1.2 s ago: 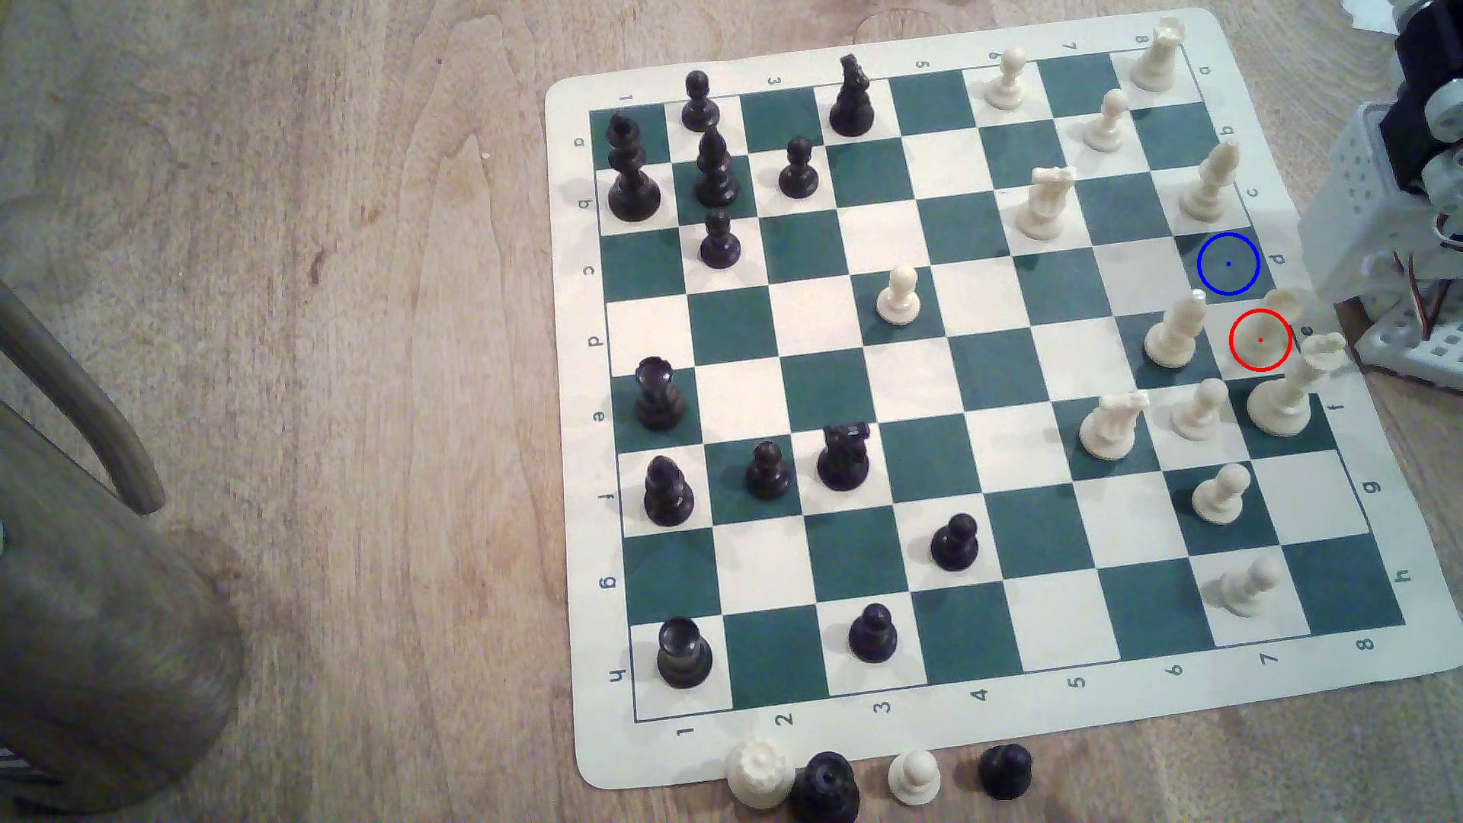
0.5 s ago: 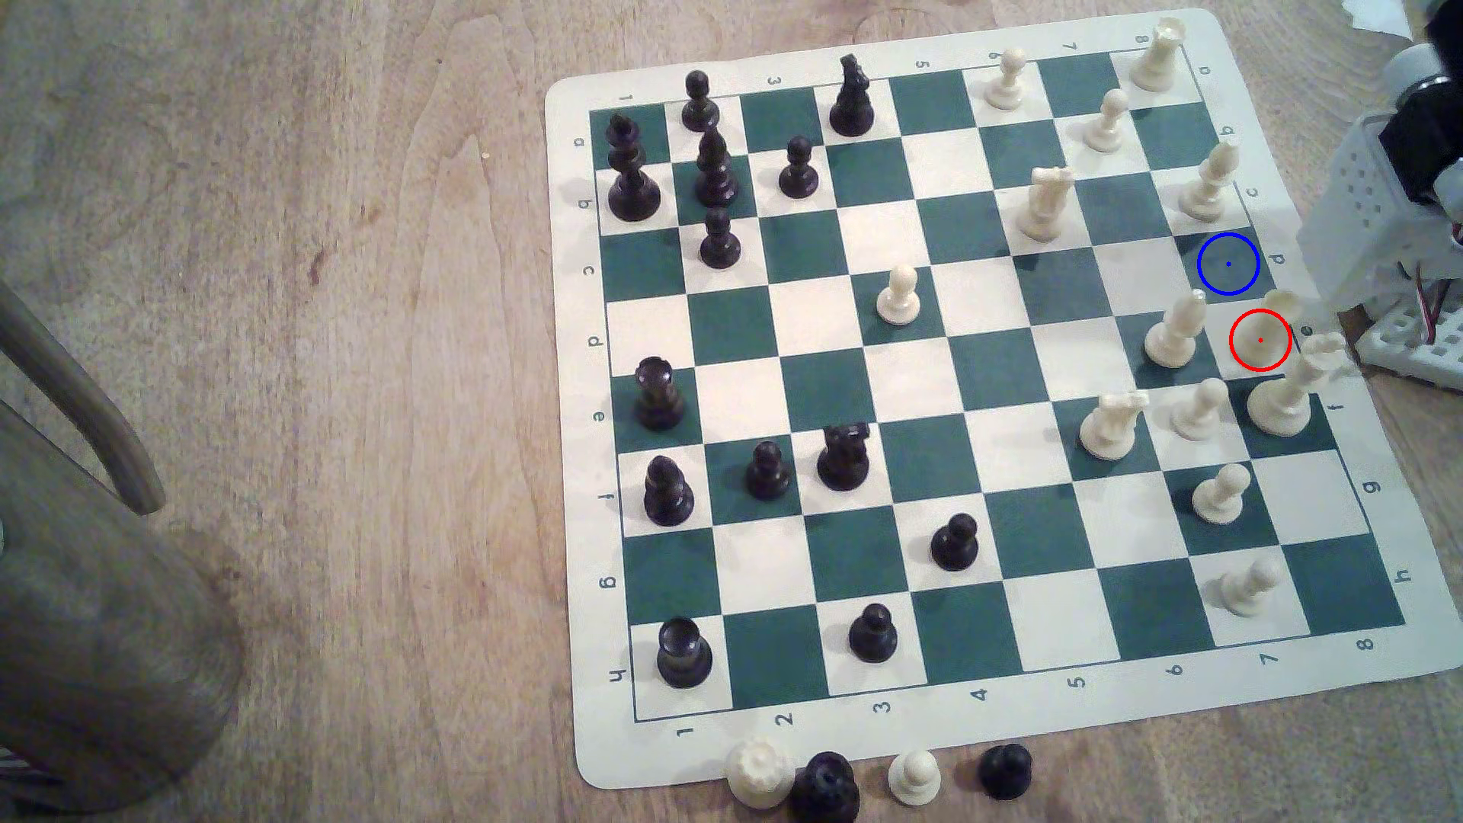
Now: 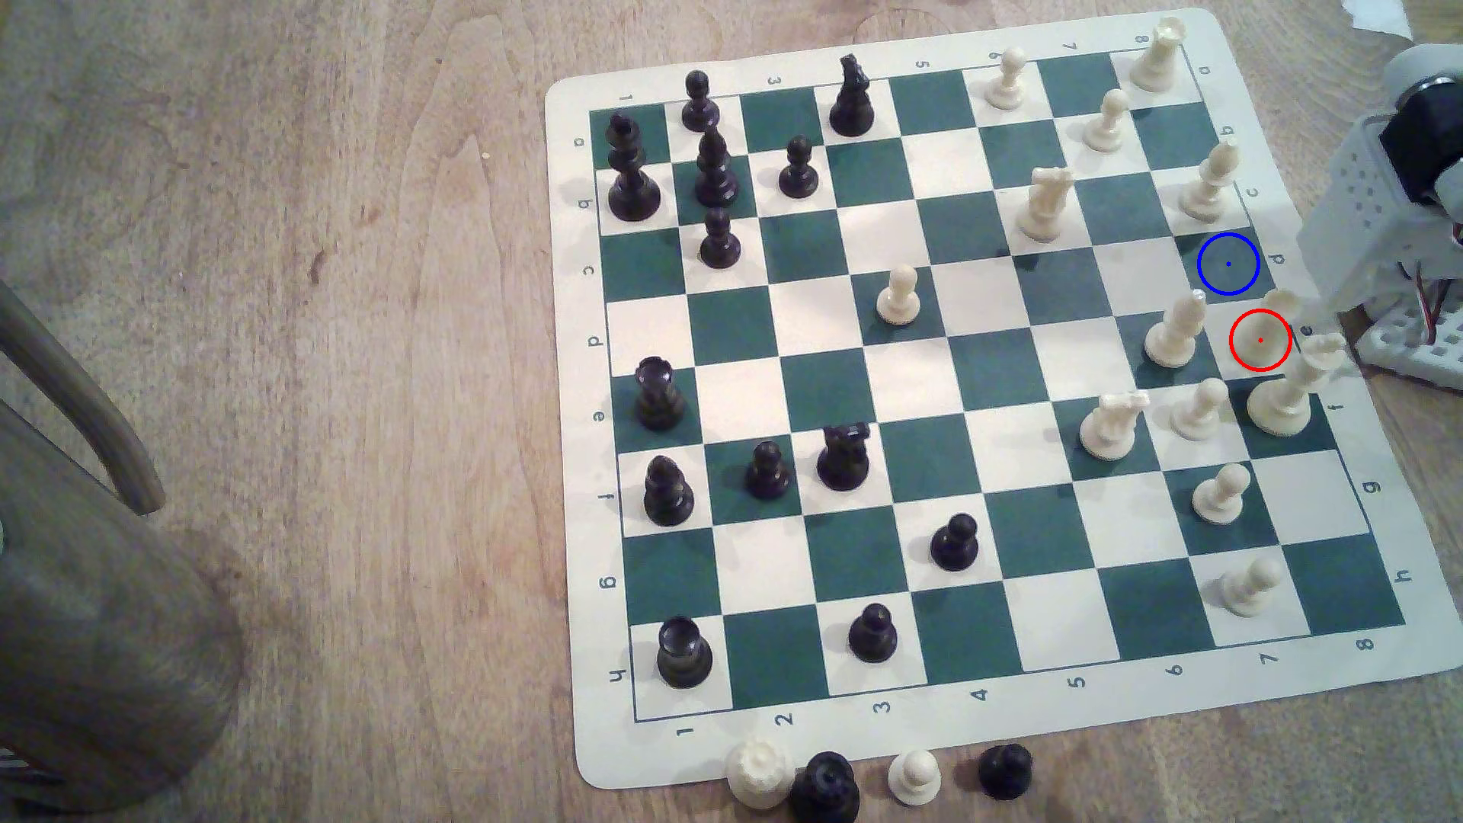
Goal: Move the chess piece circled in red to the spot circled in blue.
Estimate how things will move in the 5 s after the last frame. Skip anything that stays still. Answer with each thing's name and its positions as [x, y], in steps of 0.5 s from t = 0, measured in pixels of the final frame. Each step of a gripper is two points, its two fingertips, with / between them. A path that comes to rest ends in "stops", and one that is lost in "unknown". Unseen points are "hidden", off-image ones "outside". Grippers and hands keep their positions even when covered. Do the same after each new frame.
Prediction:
white rook: [1269, 322] [1269, 322] [1269, 322] [1269, 322] [1269, 322] [1269, 322] [1269, 322] [1269, 322] [1268, 321] [1267, 319] [1272, 291]
gripper: outside outside [1194, 200]/[1193, 200] [1263, 252]/[1258, 245] [1244, 272]/[1229, 252] [1267, 292]/[1251, 270] [1268, 294]/[1249, 268] [1280, 309]/[1257, 280] [1278, 327]/[1252, 293] [1280, 331]/[1258, 303] [1280, 330]/[1270, 318]

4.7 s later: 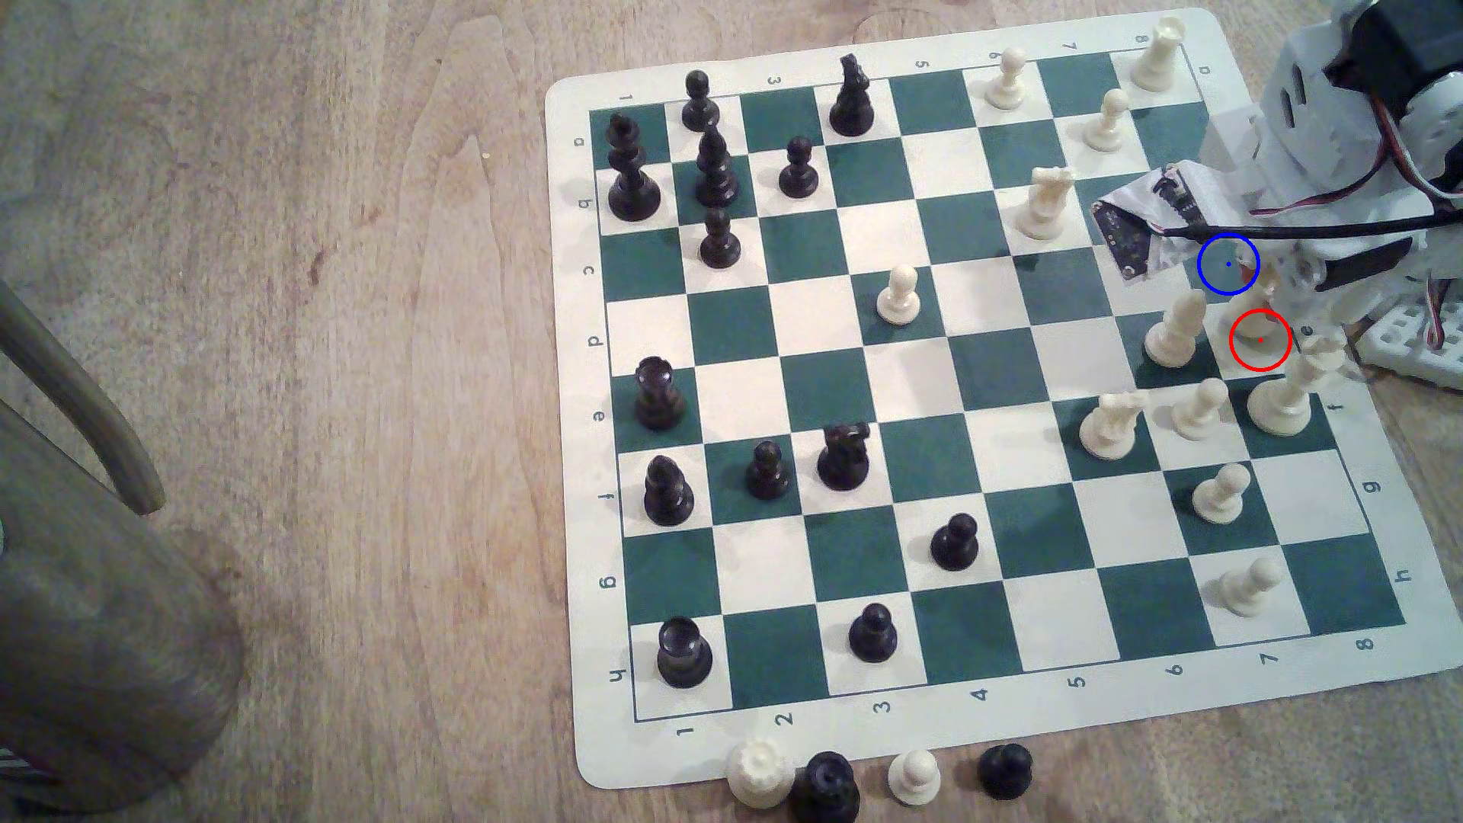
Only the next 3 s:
white rook: [1266, 318] [1276, 274] [1258, 245] [1234, 233] [1217, 236] [1230, 248] [1232, 252]
gripper: [1281, 330]/[1272, 318] [1281, 320]/[1272, 308] [1267, 278]/[1258, 266] [1236, 252]/[1229, 240] [1216, 257]/[1209, 245] [1225, 272]/[1218, 260] [1227, 277]/[1220, 264]

